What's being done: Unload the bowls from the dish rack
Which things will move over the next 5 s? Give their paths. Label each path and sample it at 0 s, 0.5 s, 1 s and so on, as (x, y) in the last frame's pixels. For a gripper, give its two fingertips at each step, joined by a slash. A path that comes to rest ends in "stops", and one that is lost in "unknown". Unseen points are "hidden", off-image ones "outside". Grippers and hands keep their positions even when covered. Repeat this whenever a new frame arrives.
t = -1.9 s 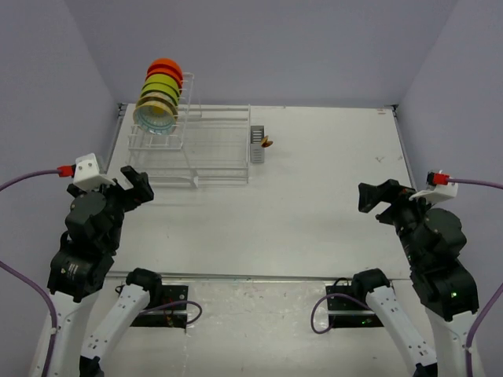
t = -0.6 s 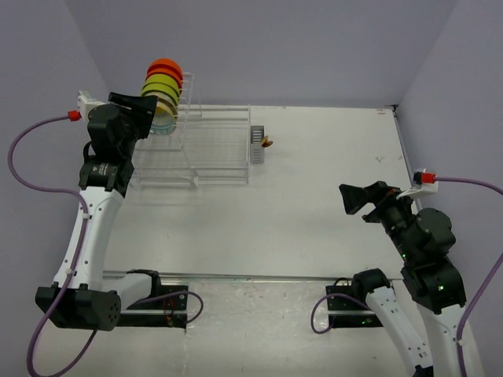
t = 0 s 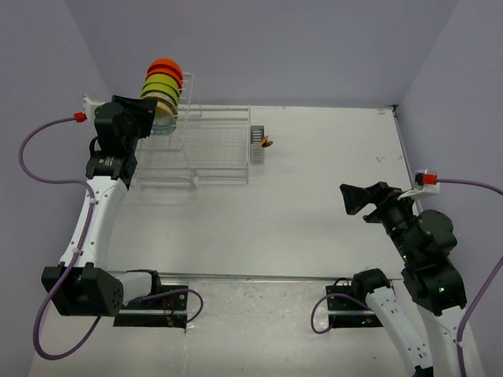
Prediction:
yellow bowl with blue pattern: (155, 116) (155, 116) (155, 116) (155, 116) (154, 113) (155, 111) (160, 116) (199, 117) (287, 139) (299, 175) (301, 187)
robot's left gripper: (152, 112)/(155, 100) (146, 106)/(147, 99) (148, 105)/(149, 102) (150, 104)/(151, 102) (150, 105)/(150, 104) (151, 104)/(151, 104) (152, 108)/(152, 107) (195, 112)/(195, 112) (296, 160)/(297, 160) (304, 207)/(304, 207) (307, 203)/(307, 203)
robot's right gripper: (343, 184)/(368, 187) (343, 184)/(368, 187) (343, 184)/(368, 187) (344, 183)/(370, 187) (346, 184)/(371, 187) (347, 183)/(373, 187) (347, 183)/(373, 187) (346, 177)/(372, 181) (342, 146)/(370, 155) (314, 161)/(337, 166) (313, 188)/(315, 188)

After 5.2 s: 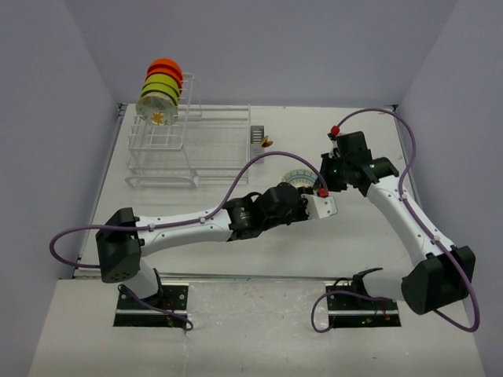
yellow bowl with blue pattern: (300, 185) (310, 151) (307, 148) stops
white floral bowl: (157, 108) (157, 108) (157, 108) (157, 108) (157, 108) (156, 107) (152, 104) (170, 103) (288, 125) (304, 172) (306, 170)
robot's left gripper: (305, 195)/(308, 206) (230, 124)/(263, 135) (140, 101)/(170, 85) (150, 114)/(164, 87) (148, 109)/(153, 90) (152, 97)/(153, 92) (156, 98)/(156, 98) (152, 91)/(152, 91) (295, 144)/(295, 144) (308, 188)/(308, 189) (306, 187)/(306, 187)
robot's right gripper: (316, 187)/(316, 187) (323, 155)/(324, 155) (316, 142)/(330, 150) (333, 128)/(355, 143) (327, 145)/(348, 156) (326, 148)/(346, 158) (328, 148)/(349, 157) (329, 147)/(349, 156) (336, 125)/(361, 133) (315, 157)/(334, 160) (323, 165)/(323, 165)

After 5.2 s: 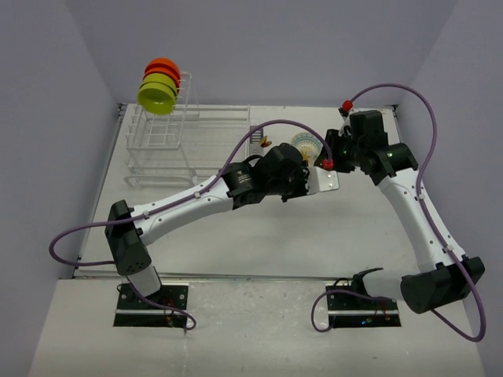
white floral bowl: (307, 170) (309, 166) (310, 149) (310, 133) (307, 139) (305, 144) stops
lime green bowl: (156, 98) (156, 98) (156, 98) (156, 98) (156, 98) (156, 98) (156, 98) (156, 98) (156, 98) (153, 96) (177, 98)
robot's left gripper: (306, 185)/(306, 185) (307, 183)/(307, 183) (276, 142)/(296, 170) (179, 107)/(219, 107) (166, 112)/(201, 104) (149, 101)/(174, 84) (153, 95)/(160, 73) (154, 94)/(156, 82) (158, 85)/(158, 84) (155, 84)/(155, 84) (162, 73)/(162, 73)
robot's right gripper: (316, 164)/(325, 165) (316, 165)/(316, 165) (333, 141)/(333, 141) (323, 139)/(324, 139) (320, 140)/(324, 142) (325, 120)/(345, 132) (319, 154)/(338, 162) (321, 155)/(339, 161) (322, 156)/(341, 162) (323, 155)/(342, 160) (325, 151)/(344, 157)

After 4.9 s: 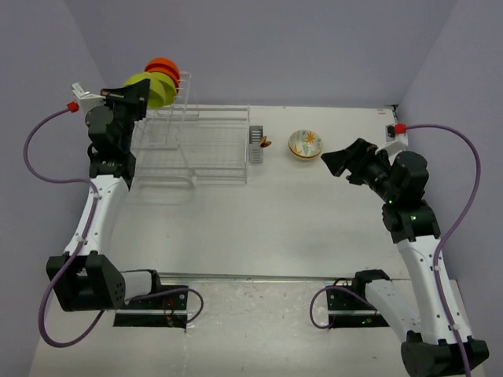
lime green bowl: (145, 90) (300, 129) (314, 177) (313, 175) (313, 175) (320, 163) (343, 148) stops
robot's left gripper: (148, 80)/(148, 80) (306, 132)/(307, 132) (313, 201)/(313, 201) (310, 196)/(310, 196) (306, 198)/(306, 198) (296, 160)/(299, 190) (202, 100)/(237, 105) (140, 88)/(168, 71) (144, 89)/(152, 63) (155, 87)/(157, 71) (158, 80)/(158, 79)
robot's right gripper: (324, 155)/(343, 160) (334, 129)/(356, 137) (313, 163)/(334, 167) (320, 172)/(336, 174) (323, 173)/(329, 173) (334, 163)/(335, 163) (360, 152)/(361, 153) (353, 149)/(365, 161) (363, 115)/(381, 134) (355, 132)/(373, 146) (359, 134)/(379, 146)

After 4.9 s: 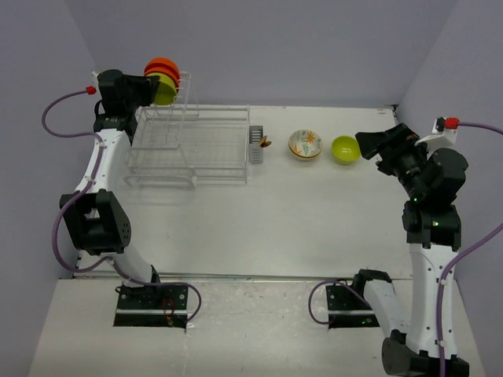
lime green bowl: (158, 89) (158, 89) (154, 85) (206, 84) (271, 122) (297, 172) (307, 172) (327, 156) (352, 139) (346, 146) (346, 146)
robot's left gripper: (157, 80)/(157, 78) (159, 80)/(159, 80) (155, 76)/(155, 76) (209, 66)/(209, 66) (292, 182)/(292, 182) (299, 196)/(299, 196) (303, 193)/(303, 193) (278, 152)/(290, 182) (191, 117)/(227, 121) (183, 120)/(218, 118) (151, 103)/(177, 86)
robot's right gripper: (359, 134)/(379, 145) (365, 137)/(386, 147) (366, 138)/(387, 147) (361, 129)/(382, 139) (320, 136)/(344, 143) (309, 162)/(329, 164) (318, 174)/(320, 174) (340, 154)/(340, 154) (366, 148)/(367, 149) (358, 146)/(362, 150) (363, 127)/(381, 143)

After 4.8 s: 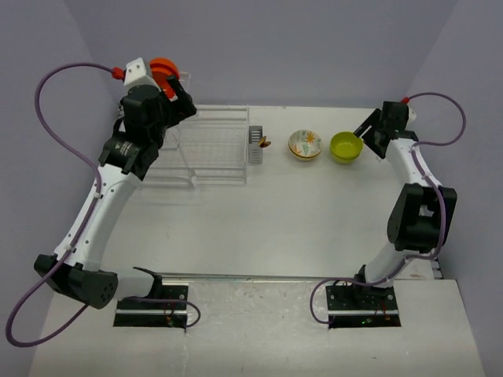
orange bowl: (160, 82) (160, 82) (160, 82) (160, 82) (160, 82) (159, 80) (164, 71) (225, 96) (295, 153) (296, 173) (297, 174)
robot's left gripper: (160, 110)/(189, 97) (143, 73)/(158, 48) (158, 82)/(166, 58) (157, 73)/(160, 62) (163, 70)/(163, 70) (163, 70)/(163, 70) (158, 64)/(158, 64) (250, 70)/(250, 70) (300, 187)/(300, 187) (297, 192)/(297, 192) (291, 168)/(296, 196)
robot's right gripper: (359, 135)/(374, 149) (345, 132)/(365, 145) (336, 143)/(353, 151) (338, 145)/(355, 151) (340, 143)/(358, 149) (342, 142)/(362, 148) (343, 142)/(362, 148) (344, 120)/(364, 129) (309, 145)/(335, 149) (308, 171)/(313, 170) (312, 173)/(312, 173)

